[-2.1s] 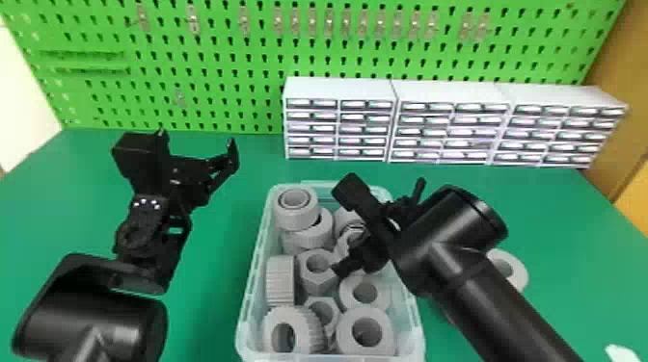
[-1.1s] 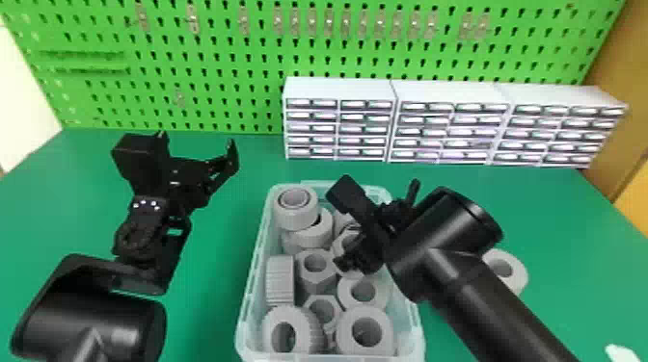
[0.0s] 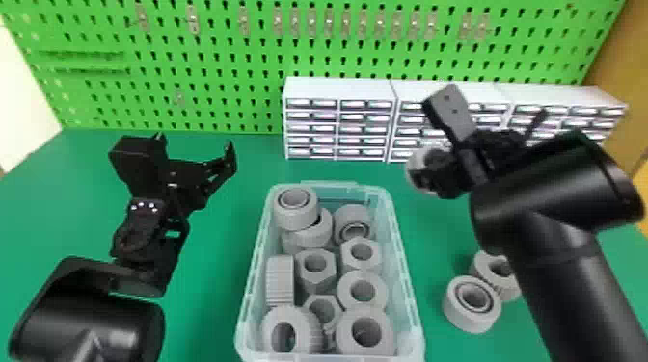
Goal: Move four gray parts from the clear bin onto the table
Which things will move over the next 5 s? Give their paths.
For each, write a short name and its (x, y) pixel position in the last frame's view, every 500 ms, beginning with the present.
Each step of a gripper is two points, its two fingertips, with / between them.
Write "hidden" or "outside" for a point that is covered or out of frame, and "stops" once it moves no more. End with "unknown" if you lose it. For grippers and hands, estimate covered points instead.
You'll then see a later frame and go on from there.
gray flange nut: (428, 170) (436, 210) (437, 242) (439, 258) (439, 266) stops
robot's right gripper: (411, 171)/(419, 165) (432, 209)/(439, 205) (420, 244)/(427, 239) (423, 260)/(430, 256) (424, 268)/(431, 263) (424, 271)/(443, 259) (416, 242)/(438, 227) (388, 202)/(412, 183) (359, 205)/(382, 186) (336, 227)/(359, 206) (336, 234)/(359, 213)

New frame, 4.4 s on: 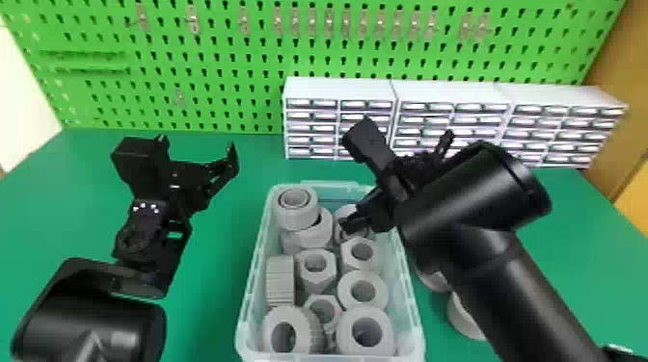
robot's right gripper: (340, 221)/(363, 201) (336, 234)/(359, 213) (337, 236)/(360, 215) (337, 237)/(359, 217) (338, 239)/(360, 219) (335, 254)/(356, 234) (336, 263)/(358, 242) (336, 268)/(355, 247) (338, 267)/(357, 246) (345, 262)/(364, 242) (350, 266)/(368, 247)

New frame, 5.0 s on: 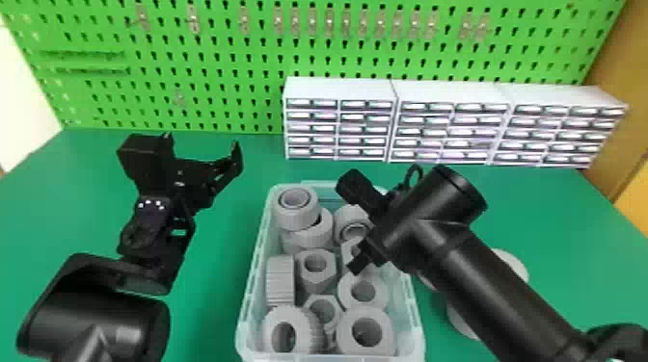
smooth gray ring: (364, 334) (366, 334) (364, 332) (364, 333) (364, 334) (364, 334) (364, 334) (366, 334) (367, 335) (359, 328) (349, 320)
robot's right gripper: (350, 266)/(368, 247) (353, 271)/(371, 253) (351, 268)/(369, 249) (335, 252)/(351, 231) (332, 262)/(348, 240) (338, 264)/(354, 242) (337, 265)/(353, 244) (336, 267)/(352, 246) (342, 275)/(358, 254) (348, 275)/(364, 254) (352, 276)/(368, 256)

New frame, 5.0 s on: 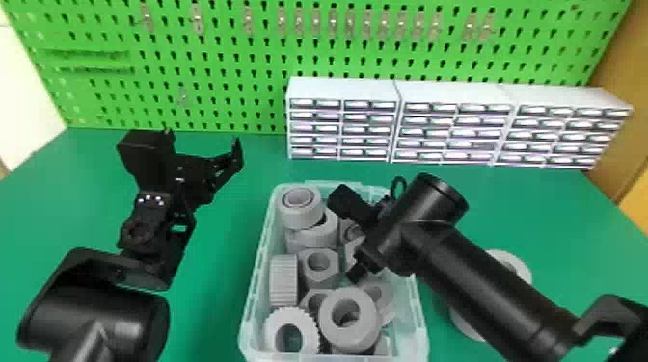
gray hex nut: (366, 256) (364, 250) (357, 234) (343, 212) (336, 203) (328, 194) (344, 185) (375, 173) (420, 176) (467, 202) (514, 241)
gray bearing: (356, 227) (353, 223) (344, 212) (338, 209) (346, 230) (353, 252) stops
gray bearing: (301, 206) (298, 206) (295, 207) (293, 210) (291, 214) (289, 217) (297, 218) stops
round gray part: (312, 231) (307, 230) (302, 228) (297, 228) (295, 230) stops
robot's left gripper: (179, 130)/(239, 139) (179, 131)/(239, 139) (180, 134)/(240, 142) (181, 138)/(241, 147) (183, 141)/(242, 149) stops
robot's right gripper: (352, 276)/(368, 256) (355, 261)/(359, 256) (348, 242)/(352, 237) (328, 205)/(332, 200) (308, 218)/(312, 212) (308, 209)/(313, 203) (329, 196)/(333, 190) (358, 182)/(363, 176) (401, 183)/(407, 178) (452, 198)/(459, 194) (493, 238)/(501, 236)

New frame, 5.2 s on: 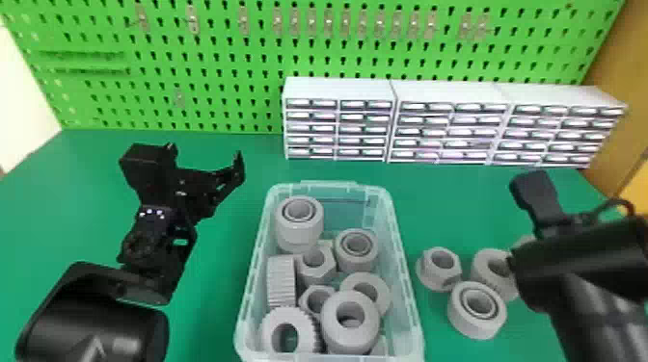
gray hex nut: (533, 257) (561, 303) (539, 304) (532, 305) stops
gray gear: (498, 274) (498, 274) (496, 273) (491, 268) stops
robot's left gripper: (182, 144)/(241, 152) (183, 144)/(242, 152) (185, 143)/(244, 151) (187, 143)/(245, 151) (187, 143)/(246, 151) (187, 143)/(246, 151) (186, 139)/(245, 147) (182, 136)/(242, 144) (178, 131)/(238, 139) stops
robot's right gripper: (511, 258)/(519, 256) (540, 302)/(549, 300) (517, 301)/(525, 300) (507, 298)/(522, 295) (496, 294)/(528, 288) (501, 258)/(534, 252) (513, 202)/(547, 195) (521, 154)/(558, 151) (517, 131)/(556, 129) (501, 142)/(538, 140) (502, 156)/(539, 154)

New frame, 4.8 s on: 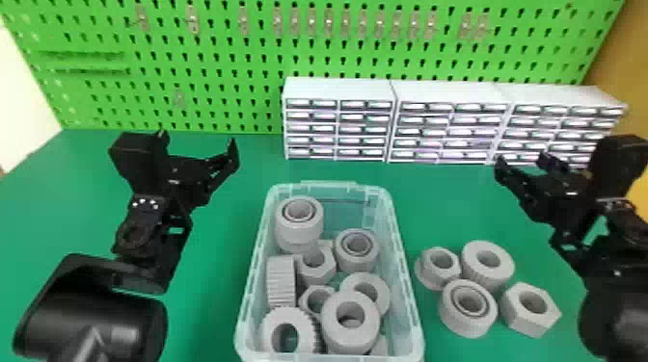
robot's right gripper: (502, 154)/(538, 152) (502, 157)/(538, 154) (497, 156)/(534, 153) (496, 153)/(533, 150) (495, 150)/(532, 147) (495, 147)/(532, 144) (496, 144)/(533, 140) (490, 141)/(527, 137) stops

